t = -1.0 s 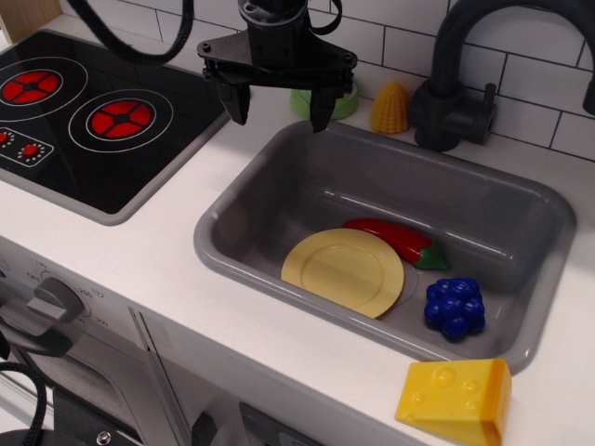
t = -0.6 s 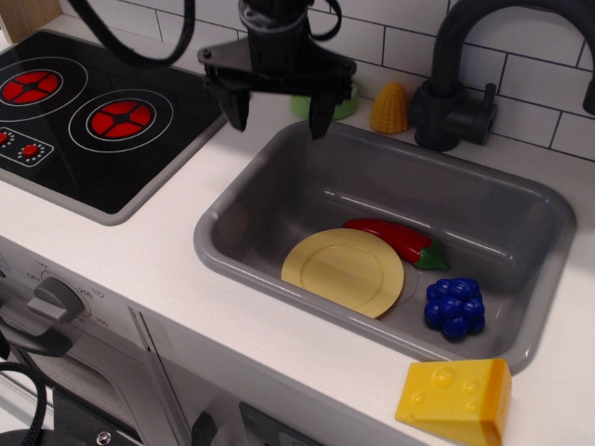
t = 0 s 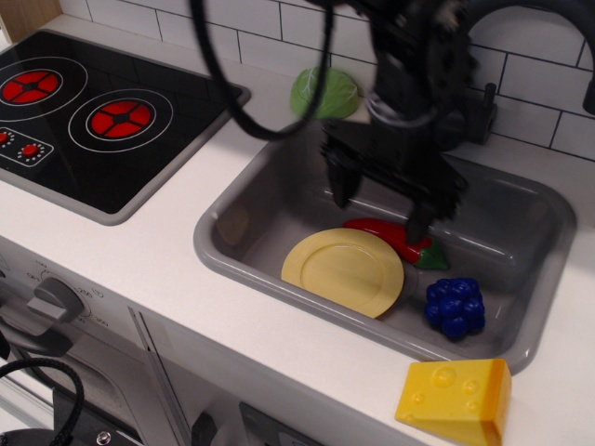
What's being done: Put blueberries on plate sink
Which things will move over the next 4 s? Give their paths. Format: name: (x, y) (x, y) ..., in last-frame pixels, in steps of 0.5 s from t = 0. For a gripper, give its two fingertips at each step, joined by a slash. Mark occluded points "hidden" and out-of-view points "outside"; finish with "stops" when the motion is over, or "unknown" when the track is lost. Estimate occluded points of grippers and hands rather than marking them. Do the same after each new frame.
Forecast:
blue toy blueberry cluster: (455, 308) (455, 308) (455, 308) (450, 307) (443, 313) (432, 276) (367, 238) (343, 240) (327, 264)
black robot gripper: (340, 206)/(413, 242) (382, 246)/(456, 282) (411, 282)/(487, 316) (410, 287)/(481, 315) (419, 299)/(471, 318) (410, 268)/(460, 283) (347, 229)/(394, 246) (322, 228)/(368, 248) (304, 244)/(363, 264)

